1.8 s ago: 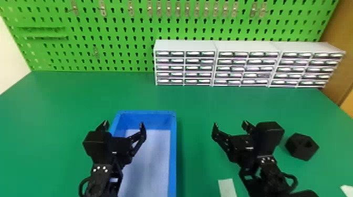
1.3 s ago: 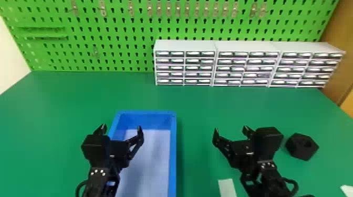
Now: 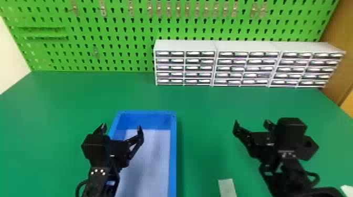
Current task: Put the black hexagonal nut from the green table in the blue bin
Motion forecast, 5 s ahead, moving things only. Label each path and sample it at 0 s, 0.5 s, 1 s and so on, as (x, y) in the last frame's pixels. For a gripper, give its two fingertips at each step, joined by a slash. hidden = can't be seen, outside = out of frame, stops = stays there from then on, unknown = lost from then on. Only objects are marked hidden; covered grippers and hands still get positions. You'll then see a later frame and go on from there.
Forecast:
robot's left gripper: (109, 124)/(140, 126) (109, 124)/(140, 126) (108, 124)/(140, 126) (108, 124)/(139, 126) (108, 123)/(140, 125) (102, 120)/(133, 122) (96, 117)/(128, 118) stops
robot's right gripper: (238, 119)/(264, 119) (256, 115)/(284, 117) (269, 114)/(297, 118) (287, 114)/(317, 119) (291, 121)/(320, 127) (289, 130)/(318, 136) (288, 134)/(317, 140) (287, 136)/(316, 142) (289, 139)/(319, 146) (291, 141)/(321, 148) (297, 142)/(328, 149)

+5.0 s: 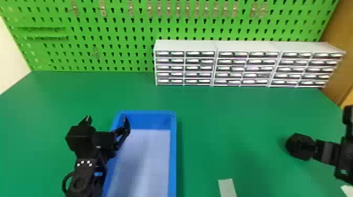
robot's right gripper: (297, 142)/(328, 149) (300, 144)/(331, 152) (302, 145)/(334, 153) (304, 143)/(336, 151) (308, 138)/(339, 145) (305, 138)/(335, 144) (304, 138)/(332, 143) (307, 141)/(335, 146) (307, 144)/(334, 148) (302, 145)/(327, 149) (302, 150)/(317, 153)

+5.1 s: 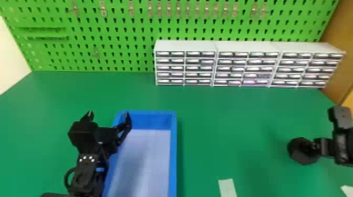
black hexagonal nut: (304, 151) (303, 145) (302, 139) (300, 128) (293, 105) (279, 85) (254, 83) (222, 91) (186, 106) (160, 131) (146, 155)
robot's left gripper: (96, 111)/(128, 113) (96, 111)/(128, 112) (96, 112)/(128, 113) (96, 112)/(128, 113) (97, 112)/(128, 113) (96, 111)/(128, 113) (90, 109)/(122, 110) (85, 108)/(117, 108) (79, 105)/(113, 105) (77, 101)/(110, 102) (76, 100)/(110, 101)
robot's right gripper: (305, 151)/(315, 153) (304, 153)/(313, 155) (303, 149)/(311, 150) (305, 128)/(310, 129) (298, 102)/(303, 103) (283, 81)/(288, 81) (256, 81)/(260, 81) (226, 85)/(229, 85) (187, 103)/(191, 103) (161, 129)/(164, 128) (147, 152)/(151, 151)

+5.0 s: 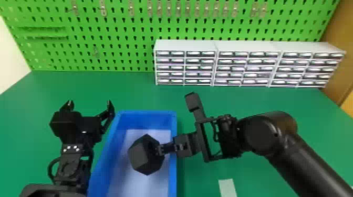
black hexagonal nut: (146, 155) (138, 142) (133, 140) stops
robot's left gripper: (76, 100)/(110, 101) (76, 100)/(110, 101) (77, 100)/(111, 101) (78, 100)/(112, 101) (80, 101)/(114, 102) (81, 102)/(114, 103) (81, 103)/(115, 104) (82, 104)/(115, 105) (83, 105)/(116, 105) stops
robot's right gripper: (147, 152)/(151, 151) (148, 149)/(161, 145) (172, 127)/(188, 124) (207, 103)/(225, 103) (229, 95)/(250, 97) (241, 102)/(265, 104) (249, 113)/(277, 115) (248, 118)/(277, 120) (249, 118)/(278, 120) stops

